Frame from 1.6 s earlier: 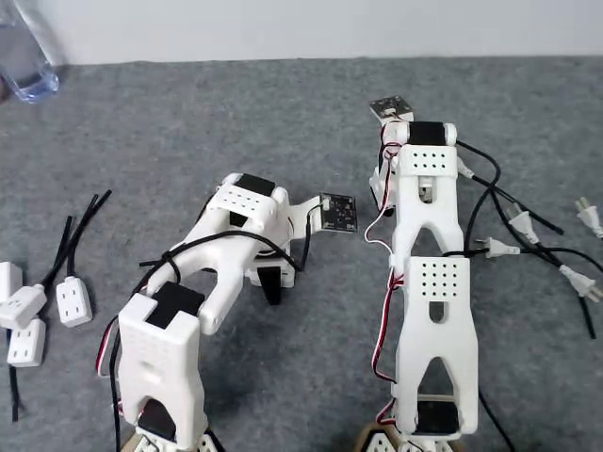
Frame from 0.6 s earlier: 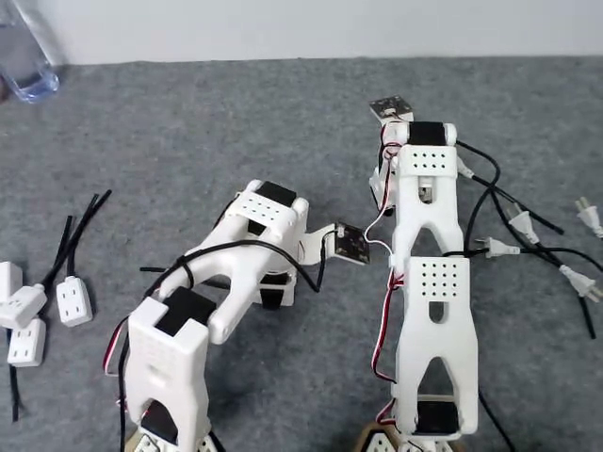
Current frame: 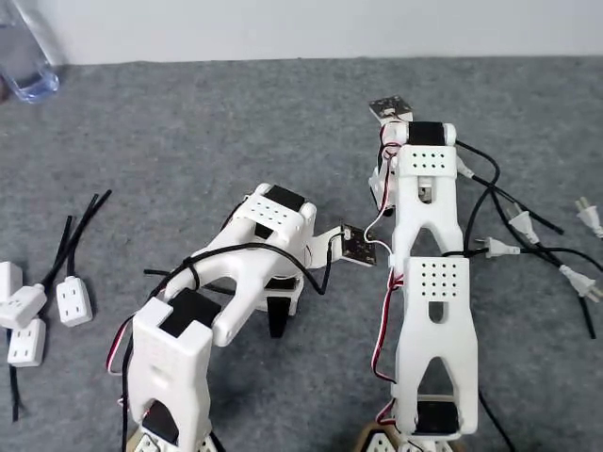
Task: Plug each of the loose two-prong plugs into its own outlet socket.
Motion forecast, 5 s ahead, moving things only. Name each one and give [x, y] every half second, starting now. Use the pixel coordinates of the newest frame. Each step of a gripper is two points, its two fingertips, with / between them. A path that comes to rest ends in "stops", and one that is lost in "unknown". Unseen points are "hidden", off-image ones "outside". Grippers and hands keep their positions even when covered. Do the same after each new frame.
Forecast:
left gripper: [276, 281]/[277, 338] [310, 245]/[321, 292] [350, 205]/[370, 242] [331, 155]/[364, 167] [60, 151]/[120, 105] [88, 231]/[121, 221] [125, 284]/[156, 278] [141, 292]/[171, 294] [150, 290]/[178, 294] stops
right gripper: [388, 216]/[410, 207] [391, 212]/[414, 206] [395, 208]/[419, 205] [408, 203]/[431, 202] [435, 185]/[459, 184] [492, 163]/[519, 155] [537, 220]/[558, 199] [556, 259]/[568, 231] [525, 257]/[530, 228] [516, 258]/[511, 227] [513, 258]/[503, 230]

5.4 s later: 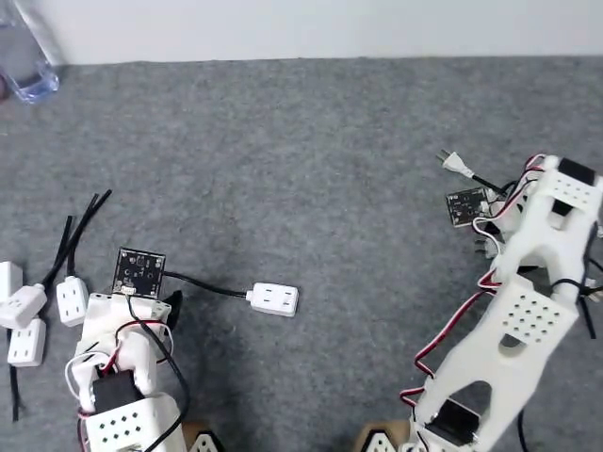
white two-prong plug with black cord: [504, 249] [504, 249] [504, 249] [504, 249] [504, 249] [504, 248] [503, 246] [502, 245] [493, 237] [478, 226] [453, 225]
left gripper: [152, 286]/[180, 291] [152, 286]/[180, 291] [152, 286]/[180, 291] [152, 286]/[180, 291] [152, 286]/[180, 291] [152, 286]/[180, 291] [152, 286]/[180, 291] [152, 286]/[180, 291] [160, 286]/[188, 292] [174, 285]/[201, 294] [188, 272]/[221, 281]
right gripper: [514, 258]/[504, 230] [517, 259]/[509, 231] [521, 260]/[513, 231] [518, 259]/[511, 232] [511, 257]/[504, 232] [505, 256]/[498, 232] [503, 254]/[498, 233] [502, 252]/[497, 233] [490, 244]/[489, 227] [472, 232]/[475, 216] [445, 230]/[450, 215]

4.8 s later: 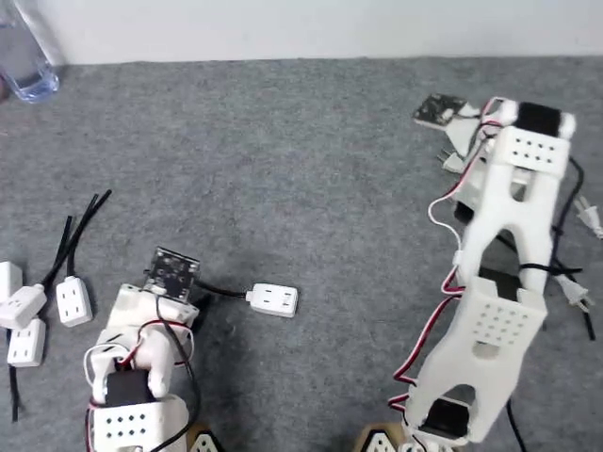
white two-prong plug with black cord: [469, 219] [428, 234] [387, 249] [355, 261] [325, 274] [320, 275] [316, 272] [310, 258] [307, 250] [308, 248] [310, 246]
left gripper: [182, 284]/[209, 296] [197, 254]/[238, 258] [213, 224]/[267, 220] [221, 224]/[276, 219] [228, 231]/[282, 226] [228, 231]/[282, 226] [228, 230]/[281, 225] [225, 228]/[277, 224] [223, 227]/[275, 223] [225, 230]/[277, 226] [230, 235]/[282, 231]
right gripper: [462, 224]/[467, 209] [419, 239]/[425, 224] [377, 254]/[382, 238] [344, 268]/[348, 252] [314, 281]/[317, 265] [308, 281]/[311, 265] [305, 278]/[308, 262] [299, 264]/[304, 248] [296, 256]/[301, 240] [297, 254]/[303, 238] [298, 252]/[305, 235]

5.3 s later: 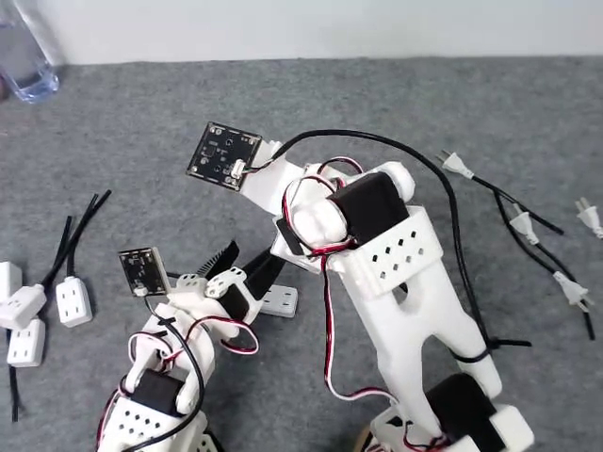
white two-prong plug with black cord: [313, 247] [269, 241] [312, 273] [312, 273] [312, 273] [312, 273] [312, 276] [313, 281] hidden hidden [395, 300]
left gripper: [236, 241]/[289, 238] [237, 241]/[291, 237] [237, 241]/[291, 236] [163, 254]/[215, 235] [89, 266]/[139, 234] stops
right gripper: [301, 253]/[308, 235] [301, 252]/[317, 217] [334, 246]/[352, 210] [334, 266]/[342, 231] [334, 285]/[332, 251] [321, 294]/[315, 261] [323, 292]/[316, 266] [338, 280]/[339, 266] [380, 253]/[394, 248] [388, 268]/[405, 269] [390, 293]/[405, 296]

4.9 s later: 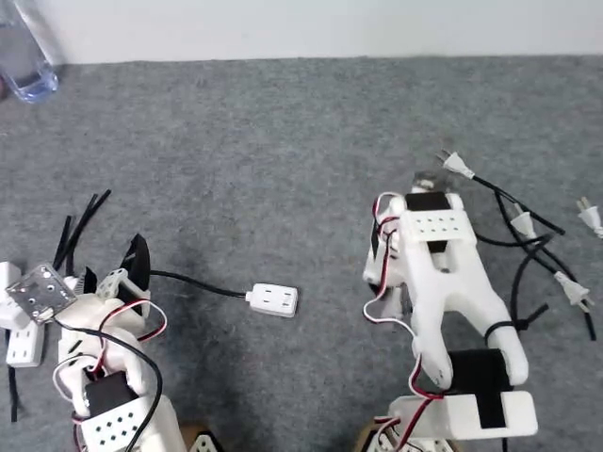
white two-prong plug with black cord: [395, 300] hidden hidden hidden hidden [424, 302] hidden [418, 297] [415, 307] [379, 299] [373, 291]
left gripper: [89, 266]/[139, 234] [89, 266]/[139, 234] [89, 266]/[139, 234] [89, 266]/[139, 234] [94, 268]/[145, 237] [101, 268]/[152, 238] stops
right gripper: [387, 289]/[404, 293] [399, 310]/[407, 307] [411, 331]/[410, 320] [423, 352]/[414, 334] [424, 347]/[412, 324] [424, 334]/[409, 301] [425, 319]/[408, 291] [425, 313]/[407, 289] [418, 328]/[398, 309] [375, 313]/[361, 299] [372, 301]/[362, 286]

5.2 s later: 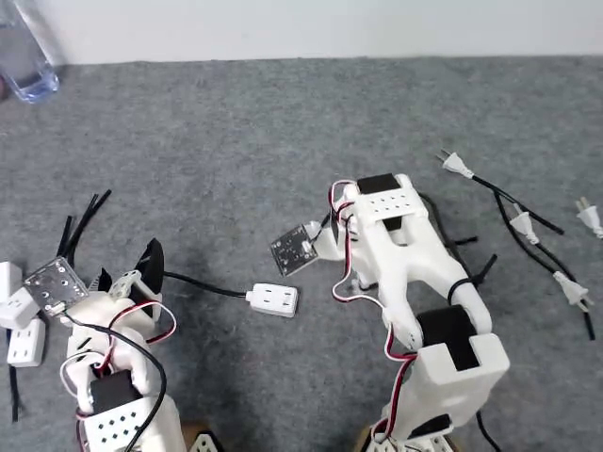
white two-prong plug with black cord: [370, 288] [370, 294] [373, 294] [370, 292] [365, 288] [366, 287] [366, 287] [366, 287] [363, 286] [355, 291] [333, 313]
left gripper: [103, 267]/[154, 238] [105, 270]/[156, 240] [105, 270]/[156, 241] [105, 270]/[156, 241] [105, 270]/[156, 241] [105, 270]/[156, 241] [105, 270]/[156, 241] [105, 270]/[156, 241] [122, 269]/[175, 244] [151, 262]/[205, 246] [197, 239]/[247, 242]
right gripper: [371, 297]/[362, 281] [382, 307]/[370, 282] [392, 319]/[377, 283] [381, 309]/[369, 283] [373, 304]/[362, 281] [376, 309]/[363, 280] [375, 313]/[361, 281] [367, 299]/[358, 279] [362, 295]/[355, 278] [351, 300]/[347, 283] [324, 322]/[322, 305]

